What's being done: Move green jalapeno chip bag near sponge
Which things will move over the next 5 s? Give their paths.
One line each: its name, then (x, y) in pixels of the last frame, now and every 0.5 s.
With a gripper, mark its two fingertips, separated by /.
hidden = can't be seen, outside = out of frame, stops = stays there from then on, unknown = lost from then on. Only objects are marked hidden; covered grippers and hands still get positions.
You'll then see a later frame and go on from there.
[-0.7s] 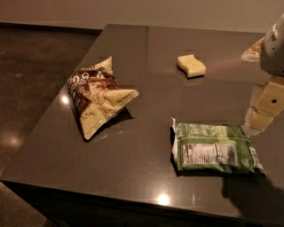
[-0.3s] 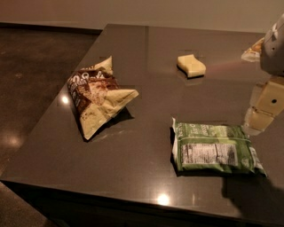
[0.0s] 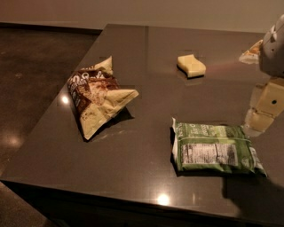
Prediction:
green jalapeno chip bag: (216, 148) (216, 148) (216, 148) (216, 148) (216, 148) (215, 146) (213, 134) (214, 113) (213, 95) (213, 82) (215, 76)
robot gripper: (240, 60)/(250, 134) (235, 77)/(250, 147) (230, 91)/(248, 161) (224, 104)/(244, 174) (221, 114)/(236, 170) (222, 123)/(231, 160) (222, 125)/(225, 138) (222, 106)/(225, 116) (220, 90)/(223, 98) (220, 78)/(223, 85) (221, 73)/(225, 80)

